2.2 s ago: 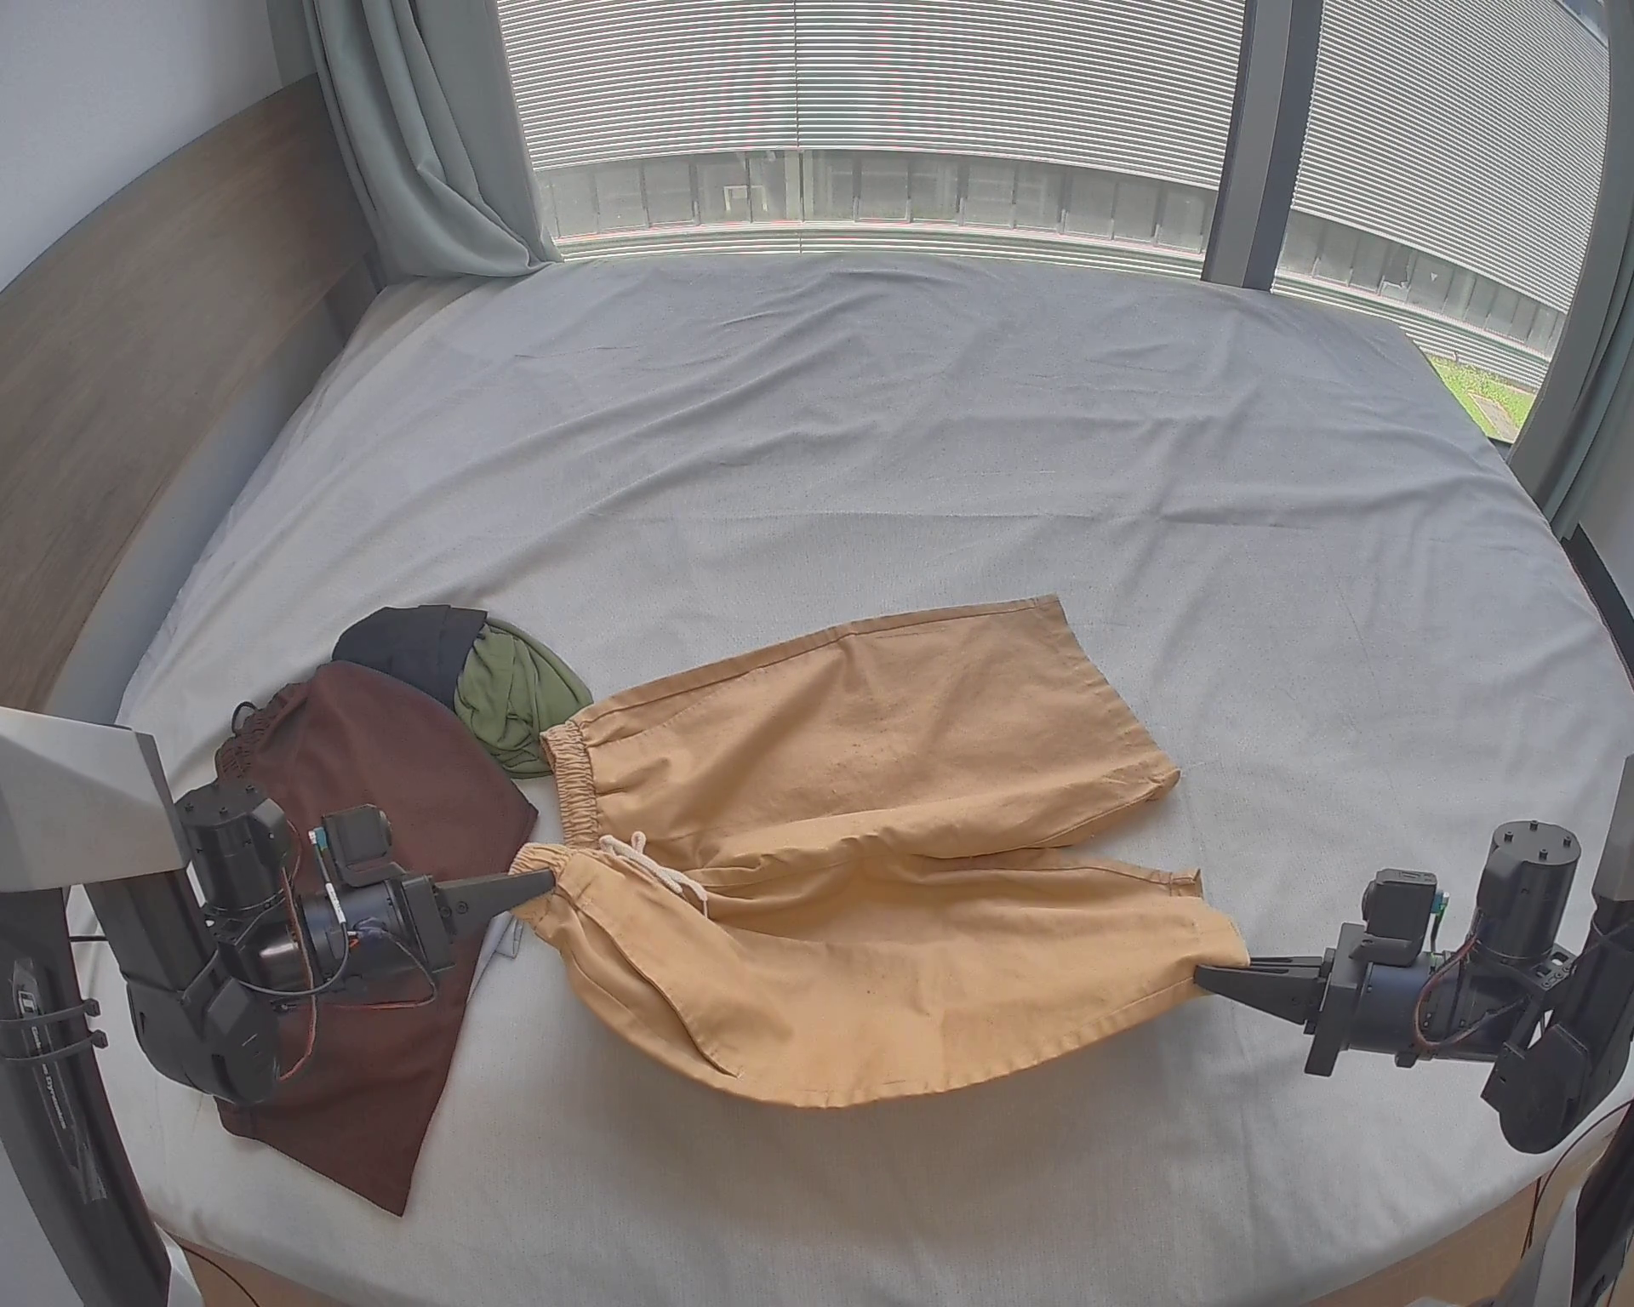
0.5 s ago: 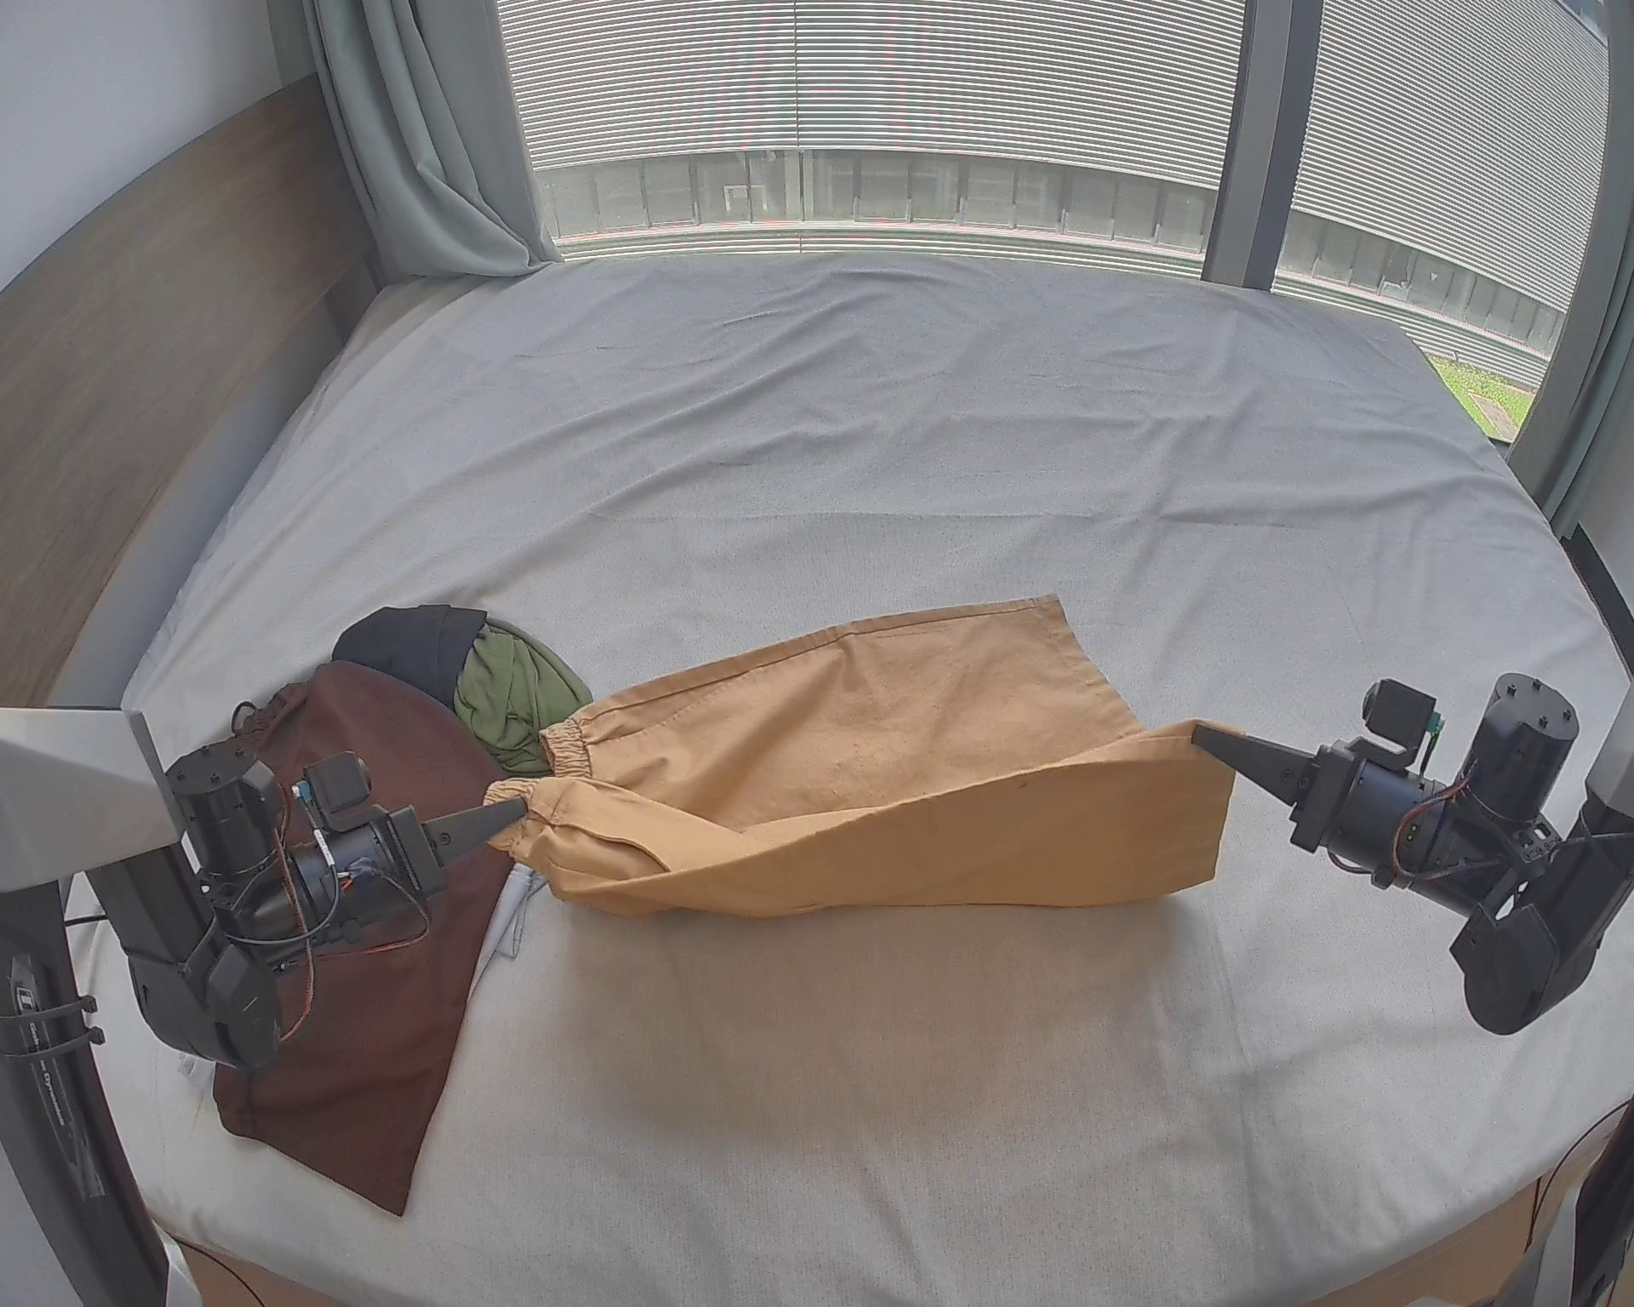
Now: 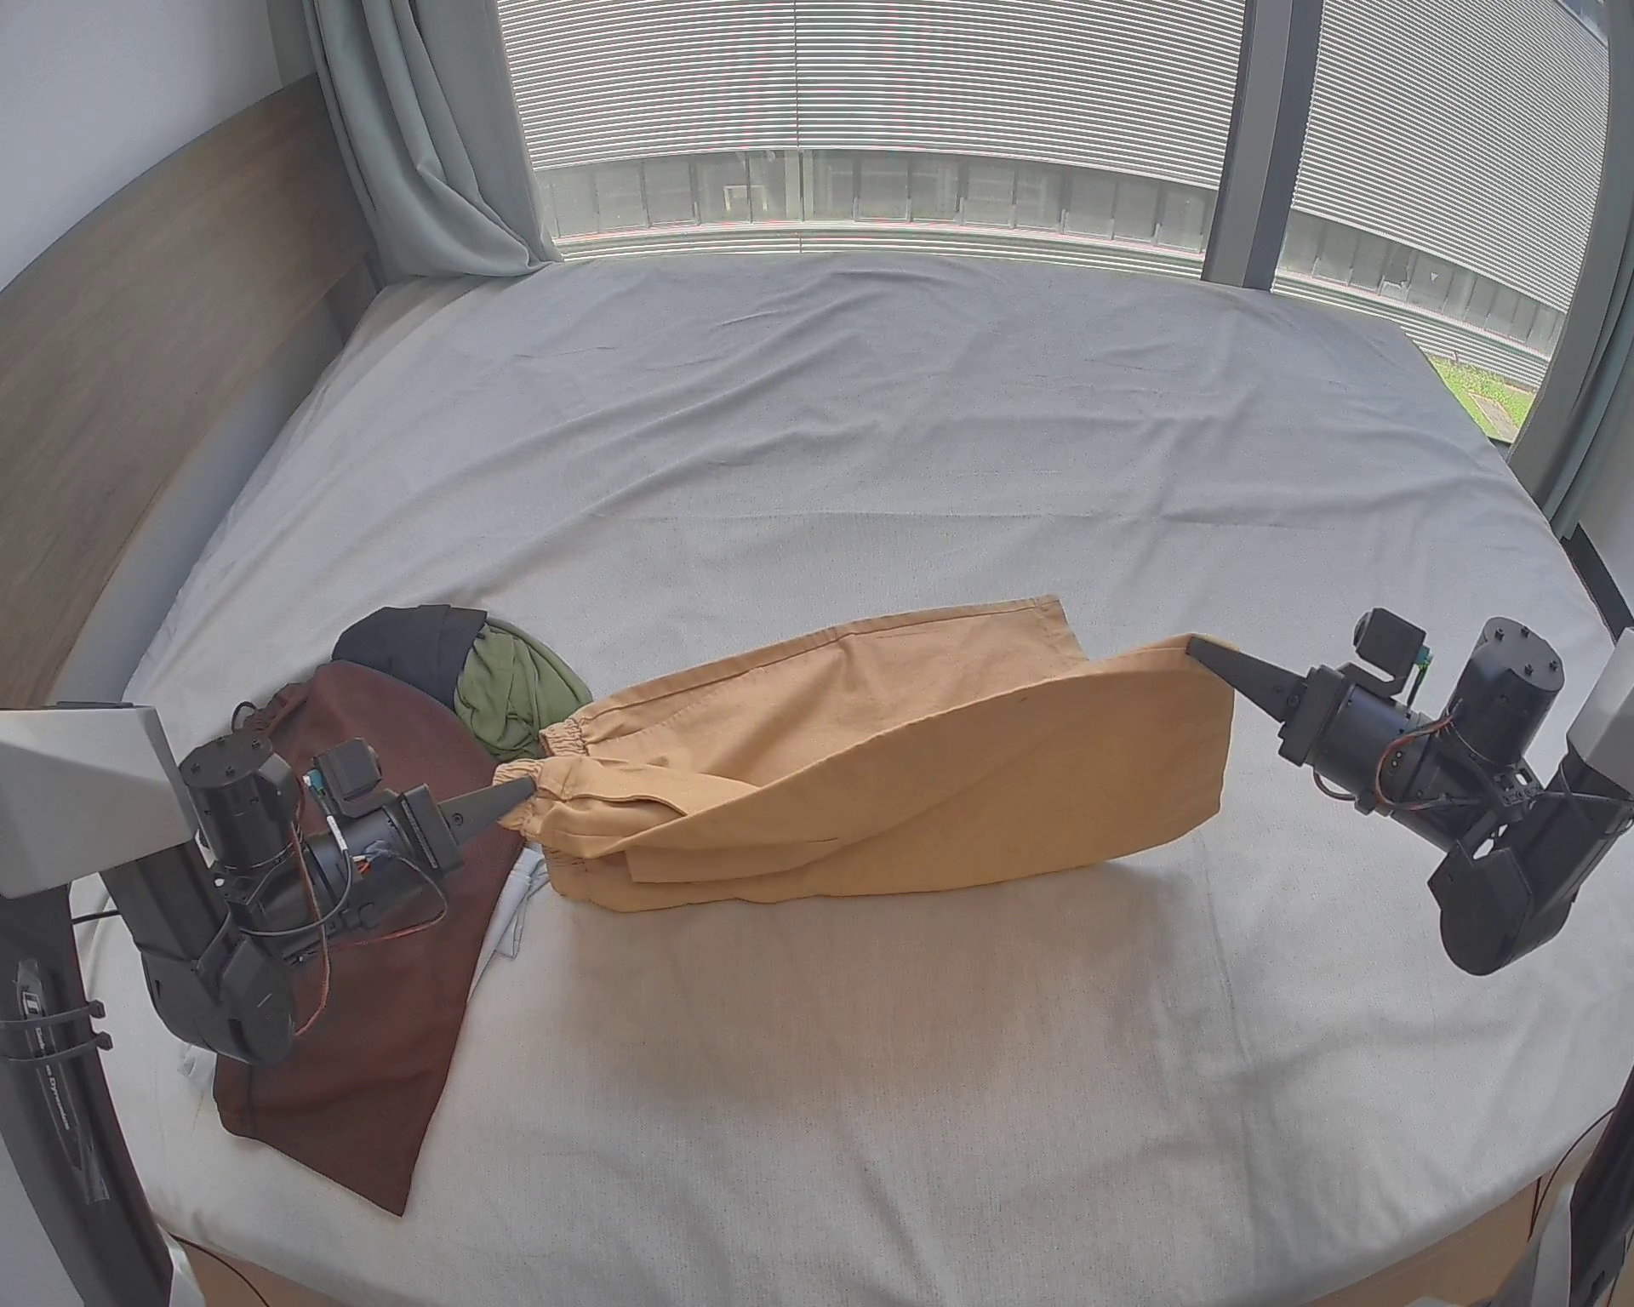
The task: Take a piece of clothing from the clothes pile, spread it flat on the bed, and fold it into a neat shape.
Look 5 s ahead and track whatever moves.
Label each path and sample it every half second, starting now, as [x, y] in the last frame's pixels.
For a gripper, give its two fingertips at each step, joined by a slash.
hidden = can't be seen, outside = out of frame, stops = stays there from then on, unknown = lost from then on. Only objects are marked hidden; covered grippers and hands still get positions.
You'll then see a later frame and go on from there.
tan shorts: [899, 768] [900, 756] [898, 745] [890, 742] [880, 746] [871, 748] stops
robot's left gripper: [526, 789]/[529, 787] [527, 772]/[531, 769] [521, 748]/[525, 745] [537, 748]/[541, 745] [542, 746]/[546, 743] [507, 748]/[553, 708] [505, 742]/[552, 699] [513, 731]/[562, 687] [528, 721]/[579, 677] [538, 721]/[590, 678] [540, 726]/[594, 686]
robot's right gripper: [1194, 639]/[1196, 640] [1175, 601]/[1177, 602] [1148, 563]/[1150, 564] [1124, 575]/[1126, 576] [1108, 585]/[1110, 587] [1086, 578]/[1119, 597] [1083, 594]/[1119, 617] [1095, 670]/[1131, 688] [1114, 708]/[1152, 728] [1099, 724]/[1139, 743] [1067, 767]/[1113, 786]

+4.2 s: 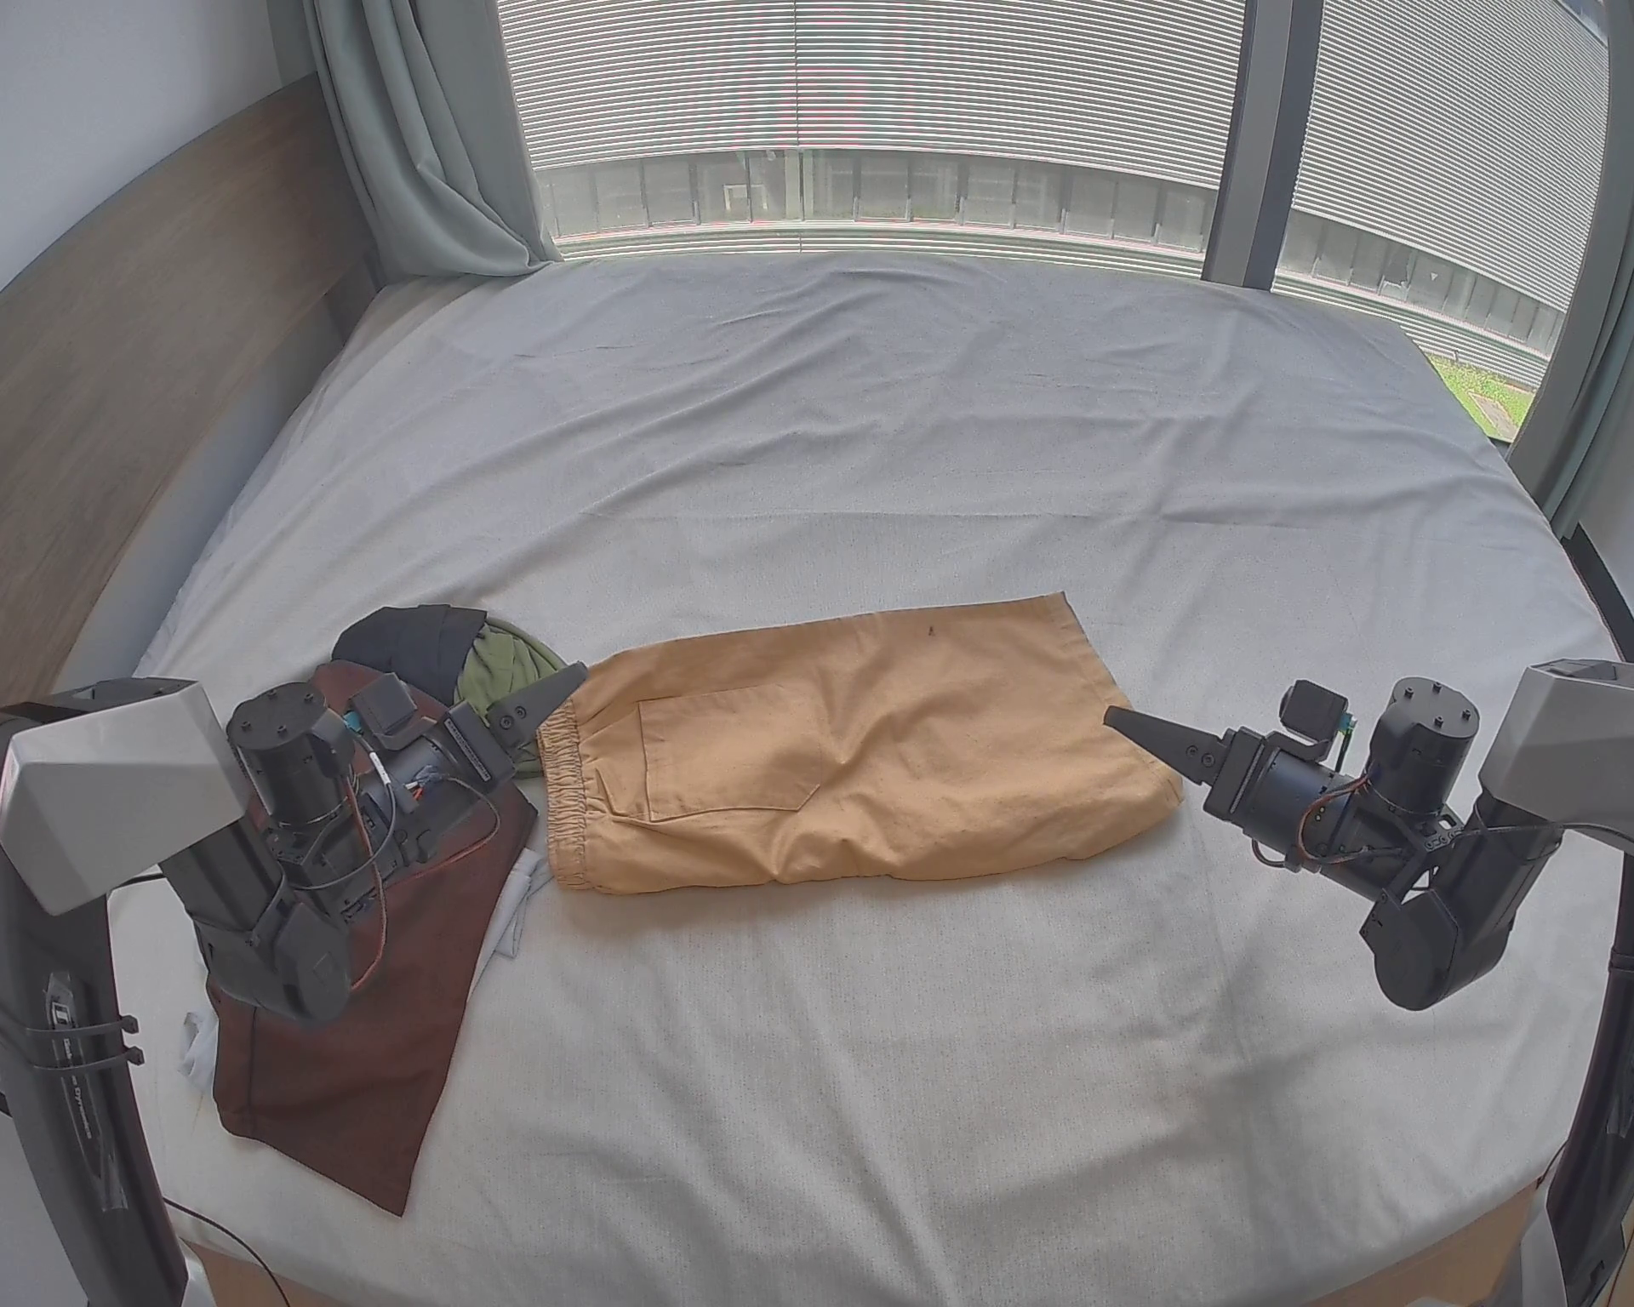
tan shorts: [863, 748] [863, 748] [863, 748] [863, 748] [863, 748] [863, 748] [863, 748] [866, 748] [873, 770] [880, 793] [899, 828]
robot's left gripper: [532, 720]/[584, 676] [539, 724]/[594, 683] [540, 726]/[595, 687] [539, 727]/[594, 687] [538, 728]/[592, 688] [537, 730]/[591, 690] [537, 730]/[591, 690] [538, 733]/[592, 692] [542, 735]/[595, 697] [541, 736]/[597, 702] [547, 754]/[605, 728]
robot's right gripper: [1111, 711]/[1151, 731] [1083, 743]/[1125, 762] [1063, 779]/[1108, 798] [1059, 821]/[1106, 840] [1044, 848]/[1092, 867] [1000, 810]/[1051, 833] [971, 785]/[1022, 814] [987, 803]/[1006, 814] [1001, 825]/[1004, 827] [1013, 858]/[1016, 860] [1046, 929]/[1050, 930]

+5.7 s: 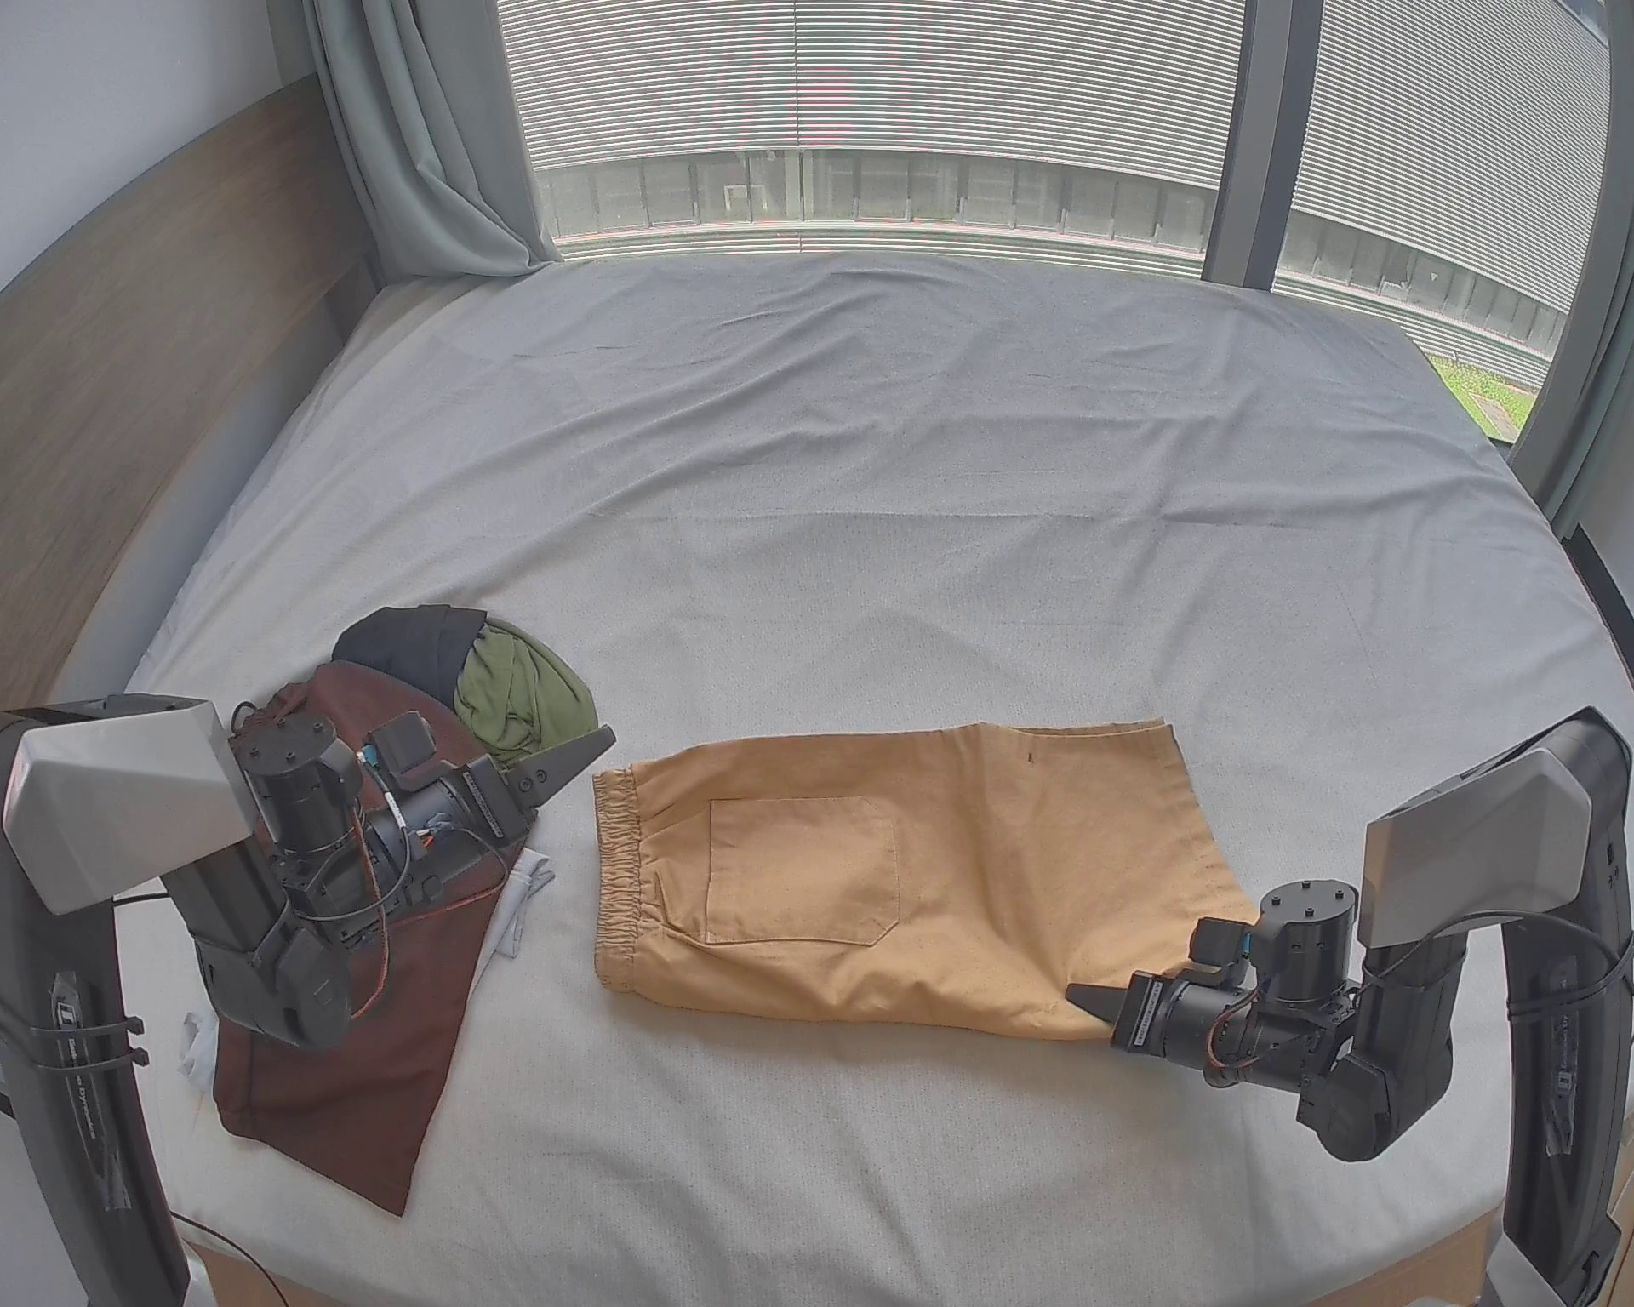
tan shorts: [929, 883] [929, 898] [929, 916] [935, 922] stops
robot's left gripper: [553, 764]/[610, 740] [551, 763]/[609, 741] [549, 759]/[607, 736] [549, 755]/[607, 733] [549, 754]/[606, 732] [549, 756]/[607, 733] [551, 764]/[612, 747] [546, 762]/[606, 745] [547, 775]/[606, 762] [571, 853]/[626, 842] [597, 918]/[653, 907]
robot's right gripper: [1071, 988]/[1075, 989] [1066, 1048]/[1071, 1049] [1036, 1022]/[1088, 1023] [1033, 1123]/[1106, 1098] [1050, 1124]/[1105, 1080] [1089, 1016]/[1143, 993] [1098, 1013]/[1154, 1003] [1095, 985]/[1149, 969] [1094, 957]/[1147, 935] stops

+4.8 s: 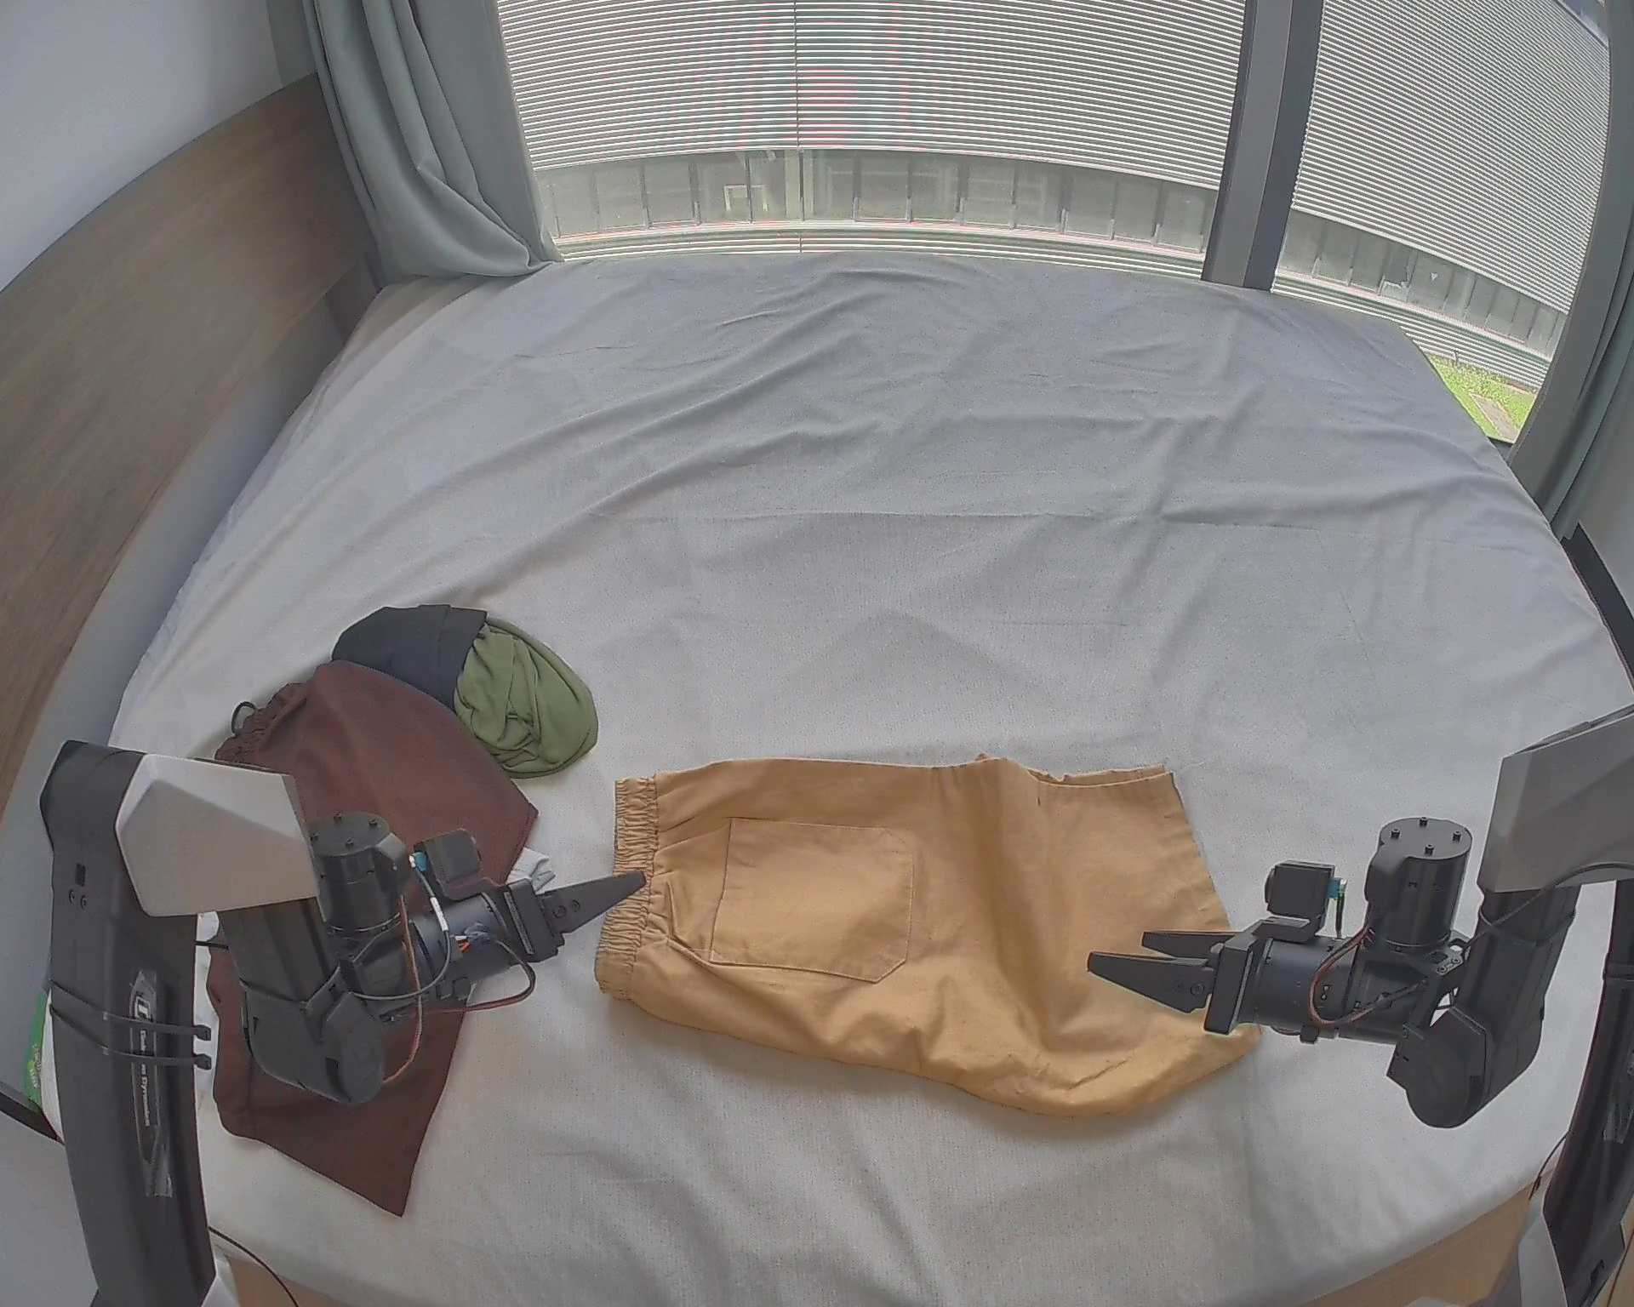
tan shorts: [940, 927] [940, 927] [940, 927] [940, 927] [934, 927] [899, 907] [872, 901] [830, 899] [832, 899] [855, 901] [880, 906]
robot's left gripper: [585, 892]/[642, 880] [626, 950]/[685, 940] [659, 958]/[714, 931] [658, 933]/[718, 905] [674, 917]/[682, 913] [614, 867]/[622, 863] [592, 859]/[599, 854] [541, 852]/[547, 848] [554, 848]/[560, 845] [607, 845]/[614, 842] [666, 832]/[674, 830]

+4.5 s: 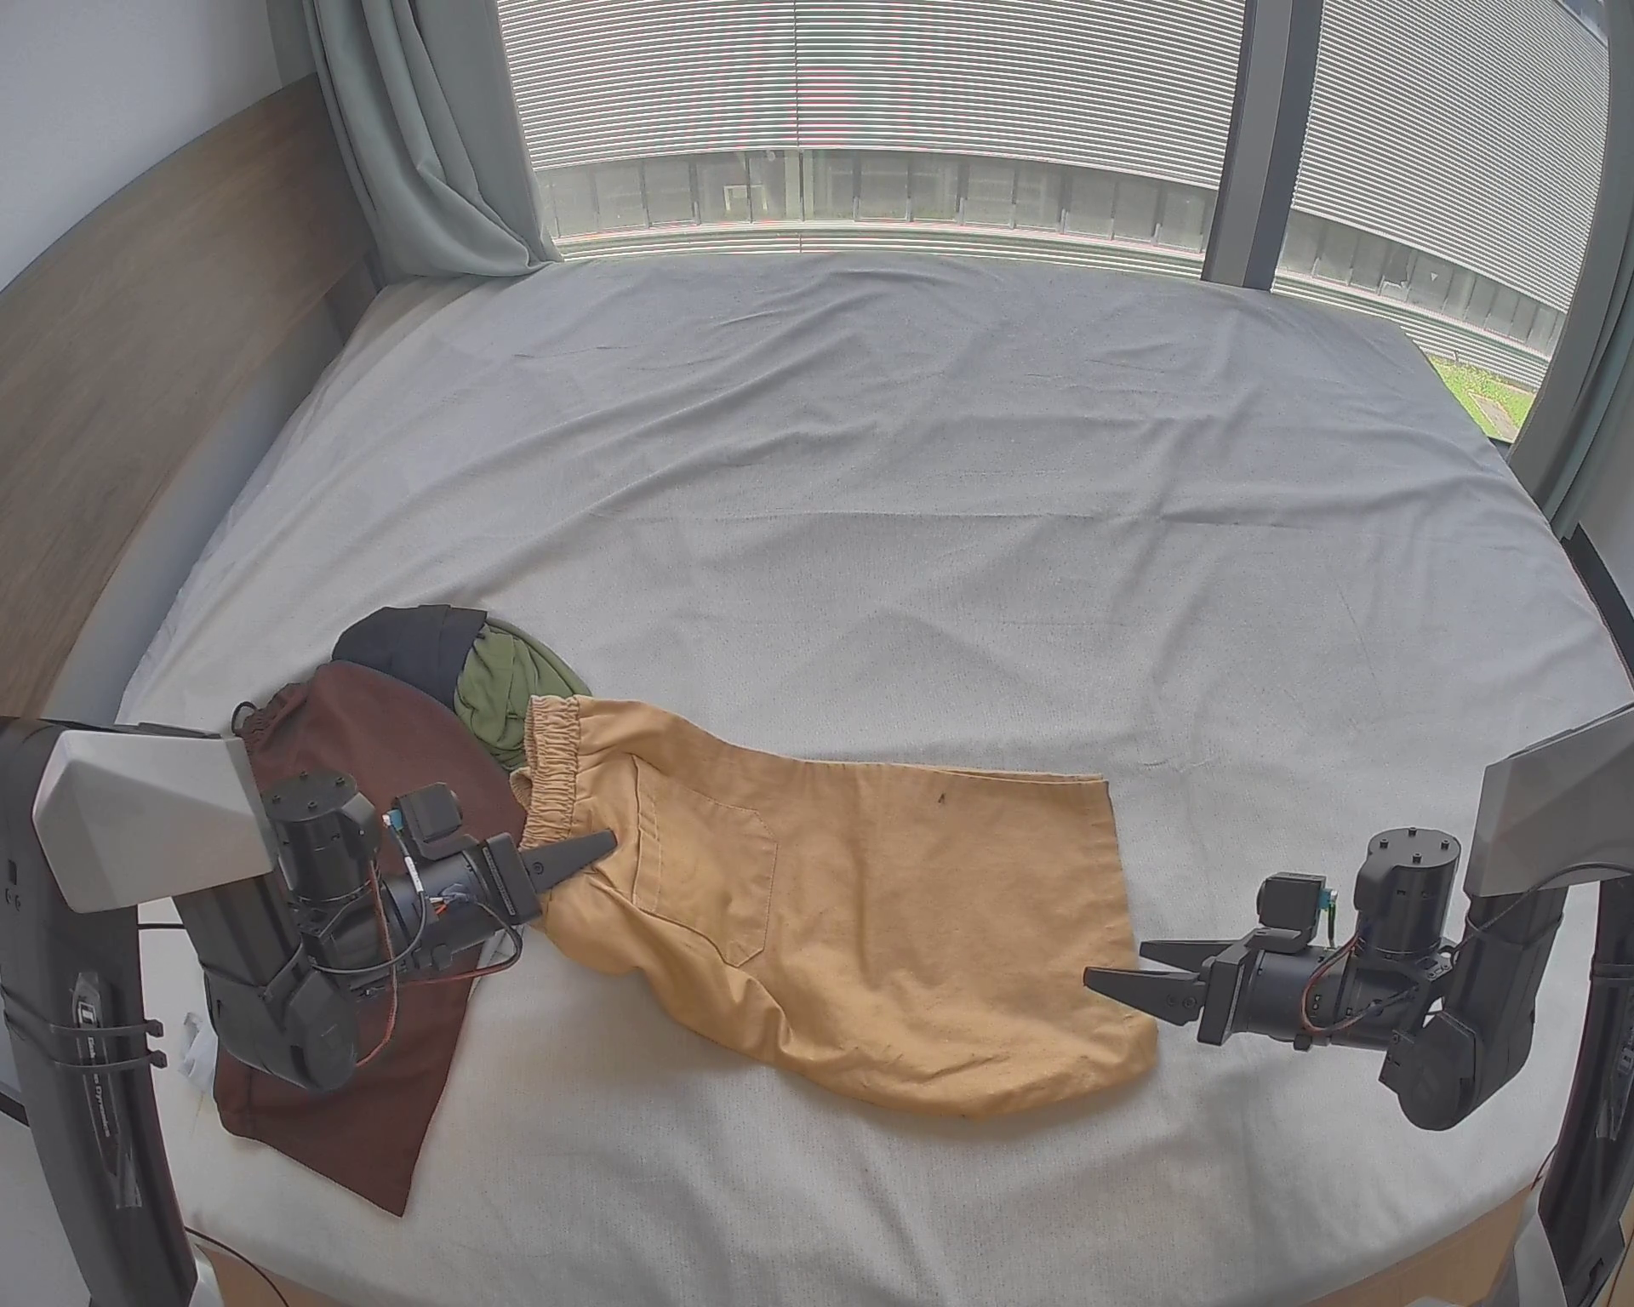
tan shorts: [855, 901] [880, 906] [904, 912] [924, 908] [943, 906] [960, 914] [968, 924] stops
robot's left gripper: [607, 845]/[614, 842] [666, 832]/[674, 830] [731, 830]/[740, 830] [790, 828]/[798, 827] [849, 832]/[858, 831] [919, 844]/[927, 841] [961, 878]/[970, 876] [978, 879]/[987, 877] [963, 890]/[1026, 878] [970, 886]/[1044, 877] [924, 851]/[1002, 844]
robot's right gripper: [1089, 970]/[1144, 943] [1091, 967]/[1146, 939] [1094, 958]/[1148, 929] [1096, 949]/[1151, 919] [1100, 935]/[1154, 907] [1108, 920]/[1162, 893] [1116, 904]/[1170, 878] [1121, 898]/[1175, 872] [1123, 893]/[1176, 867] [1117, 898]/[1170, 871] [1091, 922]/[1145, 891]

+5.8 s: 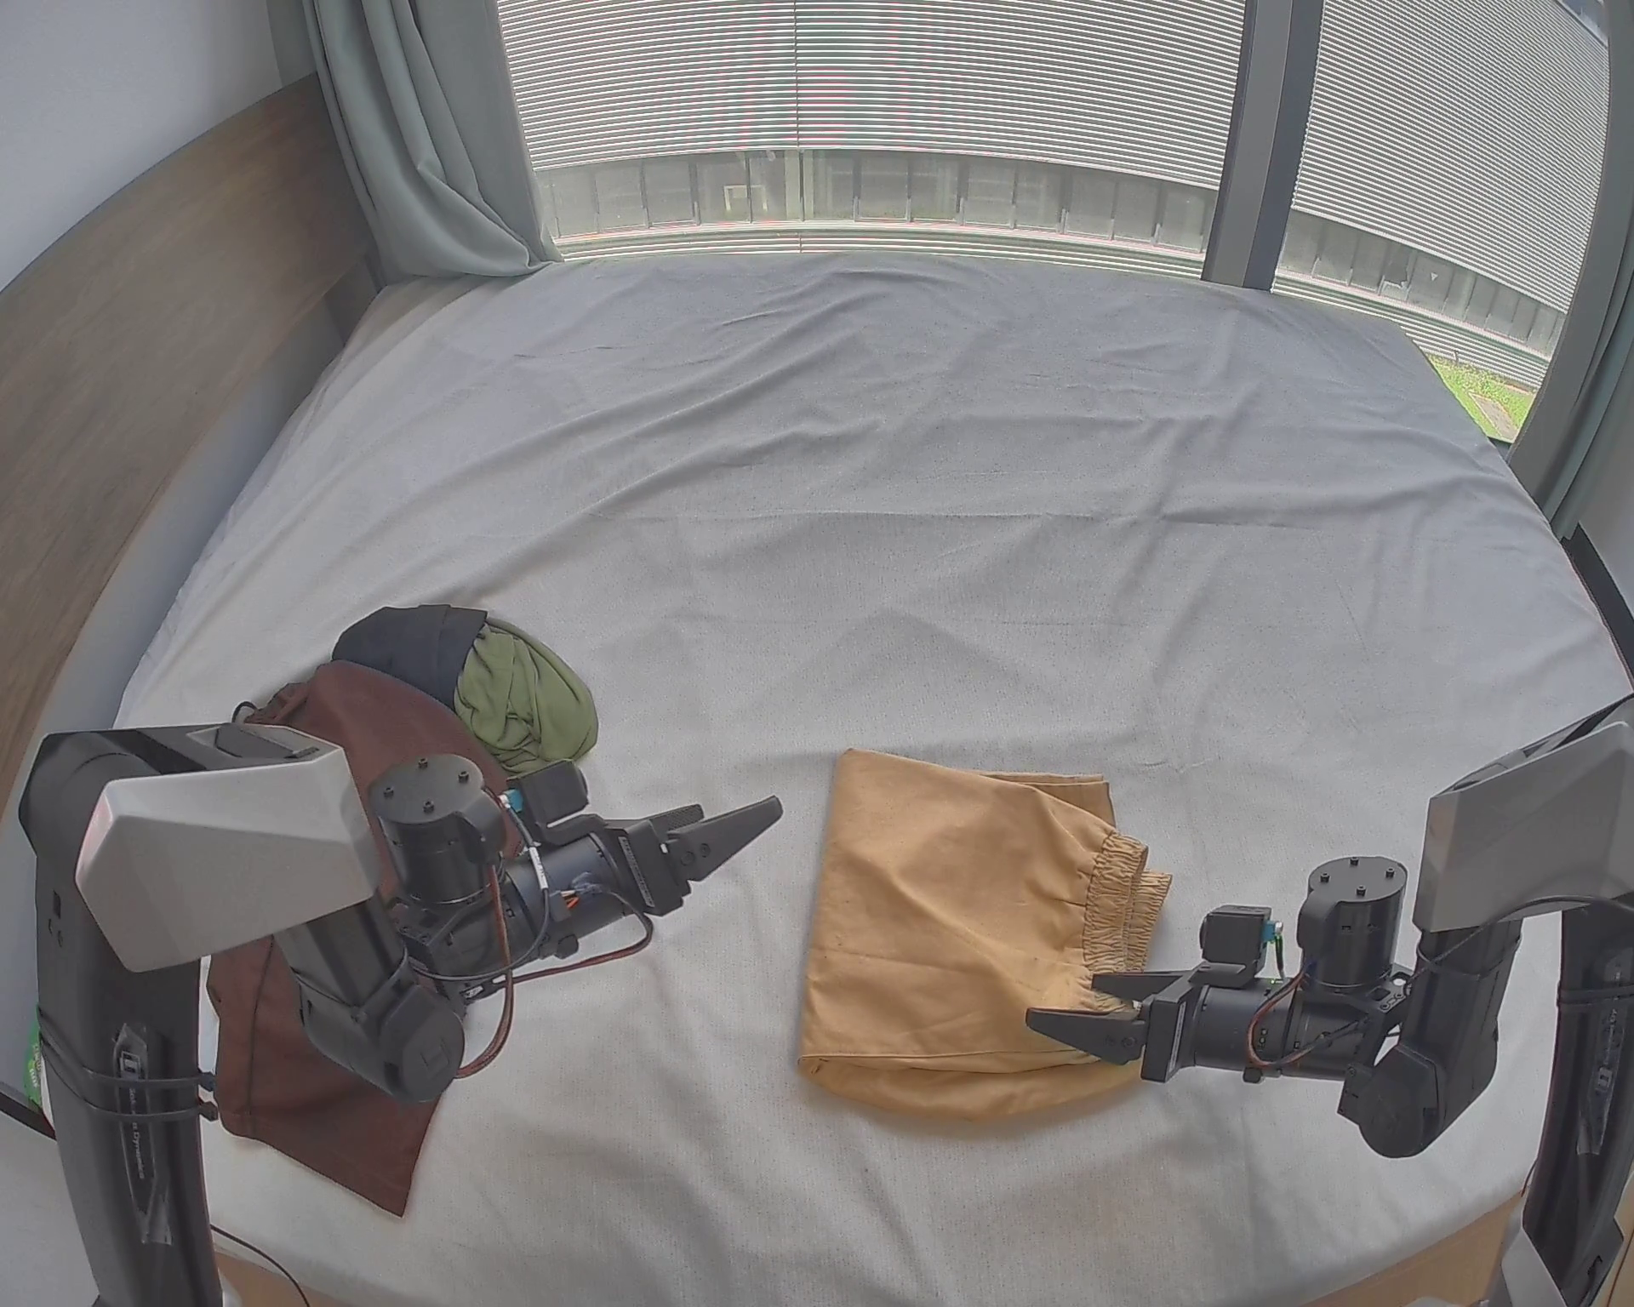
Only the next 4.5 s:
robot's left gripper: [702, 814]/[777, 812] [660, 802]/[734, 798] [650, 813]/[731, 828] [622, 804]/[709, 865] [619, 818]/[704, 883] stops
robot's right gripper: [1031, 1011]/[1095, 978] [1030, 1059]/[1095, 1027] [1032, 1060]/[1098, 1026] [1078, 996]/[1142, 965] [1104, 1014]/[1168, 989] [1084, 1050]/[1151, 1030] [1020, 1030]/[1089, 1031] [1026, 1025]/[1074, 1026] [1043, 1026]/[1056, 1026] [1038, 998]/[1051, 998]

